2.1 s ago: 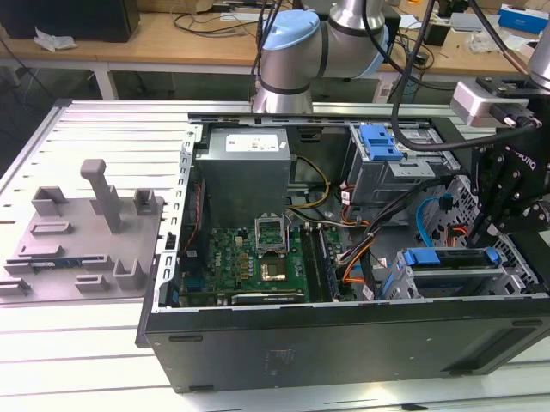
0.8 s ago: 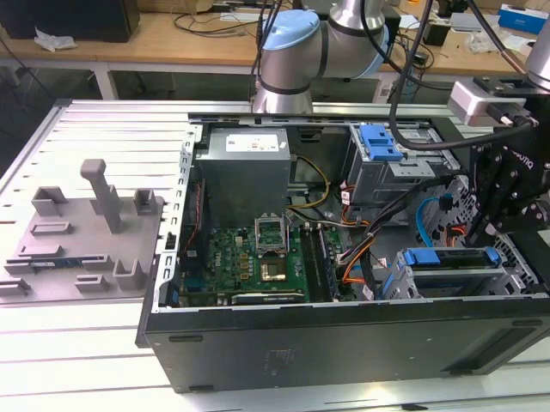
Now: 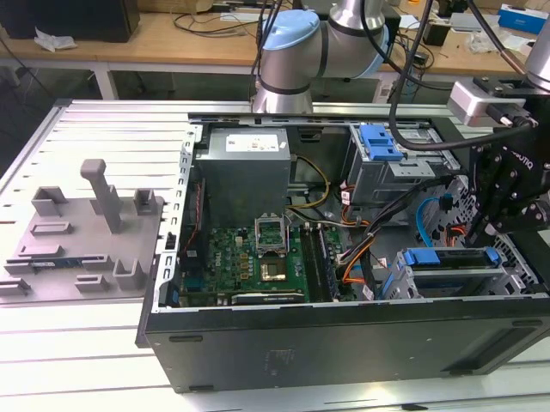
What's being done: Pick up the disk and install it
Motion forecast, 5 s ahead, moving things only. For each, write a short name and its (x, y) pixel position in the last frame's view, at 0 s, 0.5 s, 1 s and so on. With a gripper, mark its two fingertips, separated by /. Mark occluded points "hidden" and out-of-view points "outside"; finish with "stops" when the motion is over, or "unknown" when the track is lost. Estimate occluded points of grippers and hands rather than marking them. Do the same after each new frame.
gripper: (477, 239)/(480, 243) (477, 240)/(480, 244) (476, 240)/(479, 245) (476, 241)/(479, 246) (475, 242)/(478, 247) (475, 243)/(478, 248) (474, 244)/(477, 249) (473, 245)/(476, 249) (473, 245)/(476, 250) stops

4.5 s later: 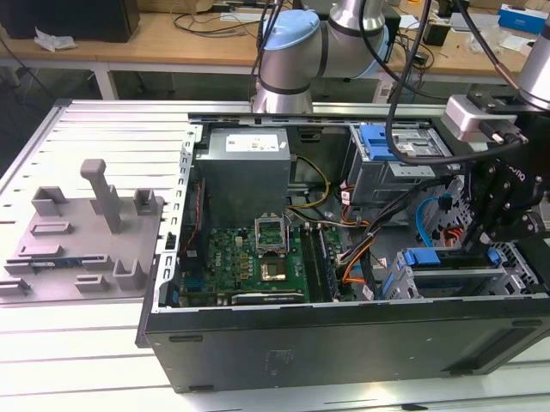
gripper: (473, 247)/(476, 251) (471, 249)/(474, 254) (475, 231)/(487, 248) (481, 221)/(493, 238) (482, 221)/(494, 238) (482, 221)/(495, 238) (483, 221)/(495, 238) (479, 215)/(492, 232) (475, 207)/(488, 221) (470, 200)/(483, 212) (454, 197)/(466, 208)

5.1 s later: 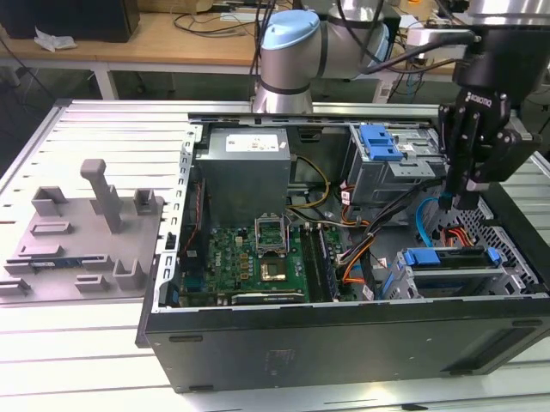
gripper: (453, 197)/(465, 208) (447, 194)/(459, 204) (442, 194)/(455, 204) (444, 197)/(452, 204) (444, 198)/(452, 204) (443, 199)/(451, 205) (440, 198)/(448, 204) (440, 198)/(447, 204) (440, 198)/(447, 205) (440, 198)/(447, 204) (442, 199)/(445, 201)

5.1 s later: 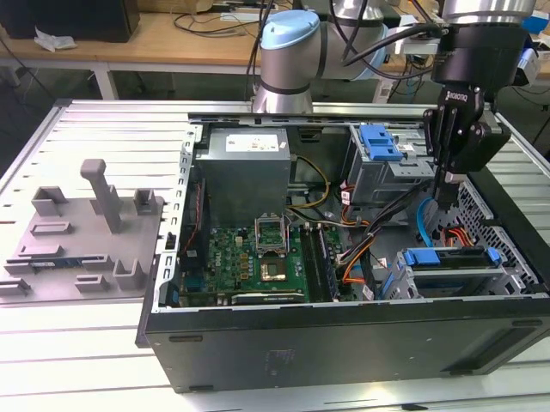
blue SATA data cable: (429, 215) (429, 218) (430, 220) (430, 221) (431, 223) (432, 224) stops
gripper: (442, 199)/(445, 201) (444, 204)/(447, 206) (445, 209)/(448, 212) (446, 213)/(449, 216) (447, 217)/(450, 220) (451, 224)/(454, 228) (451, 226)/(454, 229) stops

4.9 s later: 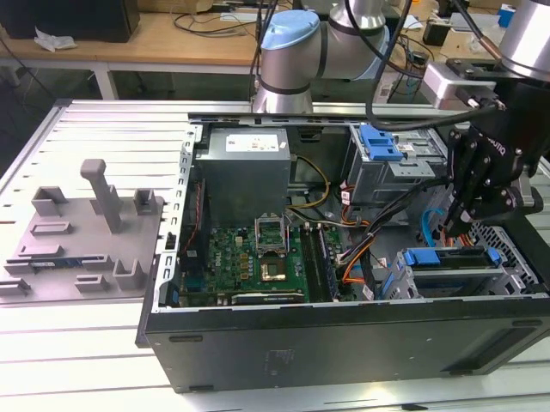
gripper: (454, 227)/(456, 231) (456, 231)/(458, 235) (457, 234)/(459, 238) (457, 234)/(459, 238) (458, 237)/(461, 242) stops

